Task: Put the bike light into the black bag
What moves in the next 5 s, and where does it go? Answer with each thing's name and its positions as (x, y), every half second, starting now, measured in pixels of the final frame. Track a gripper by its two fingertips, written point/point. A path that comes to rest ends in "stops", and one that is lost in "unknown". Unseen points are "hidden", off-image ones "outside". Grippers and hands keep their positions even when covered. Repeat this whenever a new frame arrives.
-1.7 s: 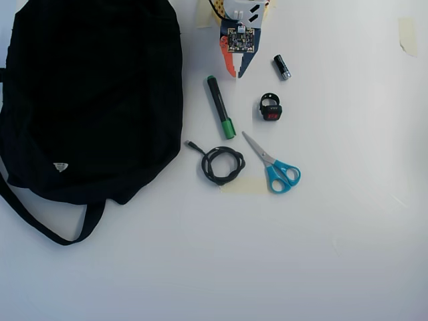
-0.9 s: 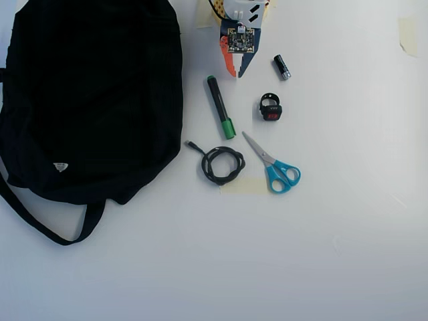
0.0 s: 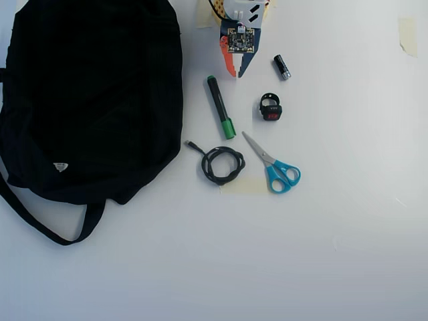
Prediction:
orange and blue gripper: (235, 76)/(239, 77) (235, 76)/(239, 77) (235, 76)/(240, 77) (235, 76)/(240, 77) (235, 77)/(240, 78) (235, 83)/(241, 84) (235, 89)/(241, 90) (226, 93)/(233, 94) (227, 148)/(235, 151) (246, 160)/(254, 162) (269, 158)/(278, 159)

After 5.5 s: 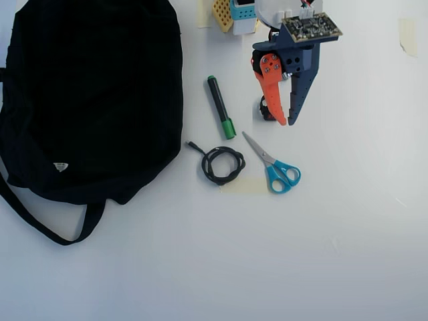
orange and blue gripper: (284, 124)/(291, 124) (280, 100)/(286, 99) (275, 90)/(280, 89) (264, 89)/(270, 87) (260, 91)/(265, 87) (266, 93)/(268, 87) (273, 100)/(276, 91) (273, 113)/(279, 92) (270, 123)/(278, 91) (268, 130)/(277, 94) (267, 135)/(275, 100)

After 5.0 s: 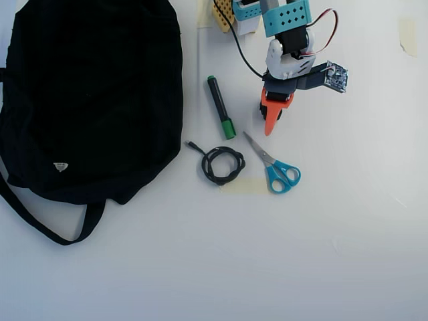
black and red bike light: (271, 108) (271, 108) (270, 107) (270, 106) (280, 99) (290, 92) (278, 93) (223, 87) (148, 71) (110, 67) (98, 66)
orange and blue gripper: (267, 135)/(275, 100) (265, 139)/(273, 105) (267, 129)/(272, 105) (269, 119)/(272, 106) (274, 111)/(279, 100) (278, 102)/(287, 94) (261, 101)/(276, 98) (207, 88)/(222, 91) (137, 64)/(147, 73) (105, 52)/(111, 65) (146, 78)/(152, 87)

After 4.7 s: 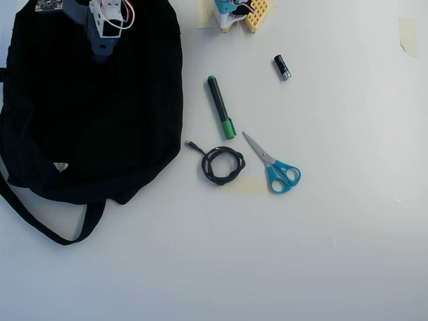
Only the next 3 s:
orange and blue gripper: (96, 48)/(100, 63) (179, 98)/(186, 102) (229, 84)/(235, 86) (231, 81)/(236, 82) (233, 78)/(237, 79) stops

